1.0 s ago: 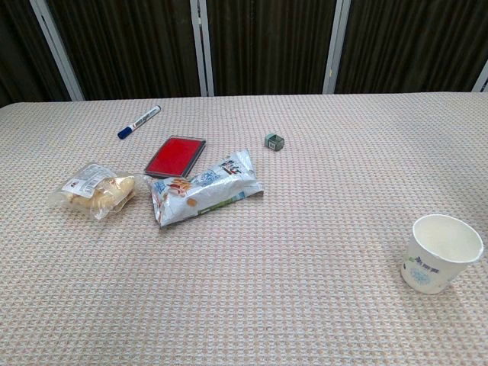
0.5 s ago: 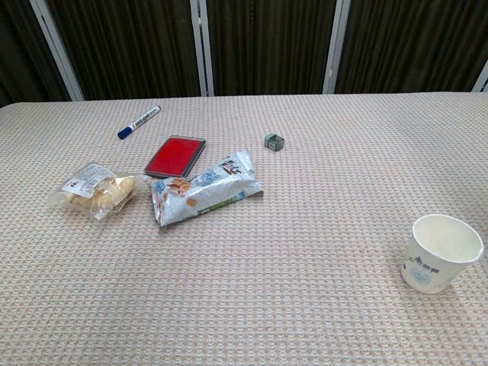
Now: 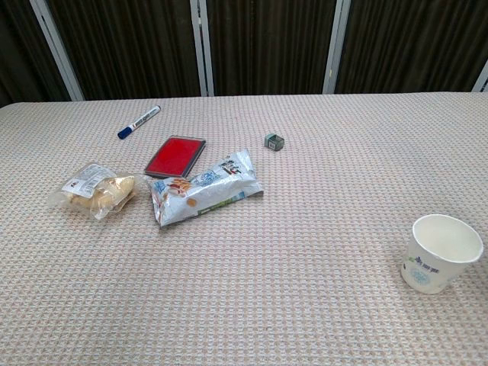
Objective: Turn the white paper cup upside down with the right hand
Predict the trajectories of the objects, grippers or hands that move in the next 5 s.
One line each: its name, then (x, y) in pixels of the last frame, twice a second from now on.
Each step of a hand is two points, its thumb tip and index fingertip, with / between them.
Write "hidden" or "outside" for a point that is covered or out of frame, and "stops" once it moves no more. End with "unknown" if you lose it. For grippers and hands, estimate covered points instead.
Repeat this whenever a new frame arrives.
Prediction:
white paper cup: (440, 253) (440, 253) (440, 253) (440, 253) (434, 248) (406, 222) (374, 203) (396, 204) (413, 202) (413, 203) (404, 195)
right hand: outside (452, 267)/(403, 186) (438, 270)/(398, 200) (432, 263)/(404, 221) (425, 254)/(405, 224) (401, 224)/(386, 198) (369, 202)/(359, 180) (403, 201)/(393, 182) (410, 217)/(394, 169) (402, 225)/(388, 190) (391, 211)/(385, 180)

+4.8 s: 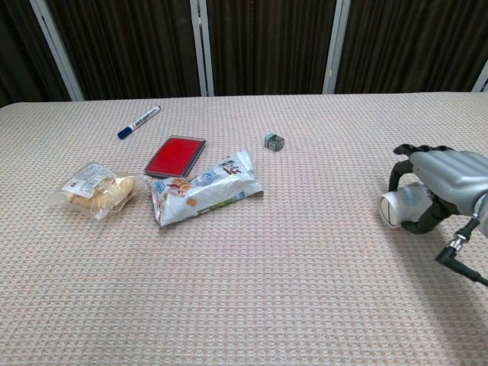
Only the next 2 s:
white paper cup: (415, 204) (387, 183) (370, 180) (375, 199) (384, 204)
right hand: (403, 225)/(391, 194) (374, 190)/(376, 160) (357, 178)/(369, 151) (371, 194)/(384, 167) (392, 200)/(403, 168)

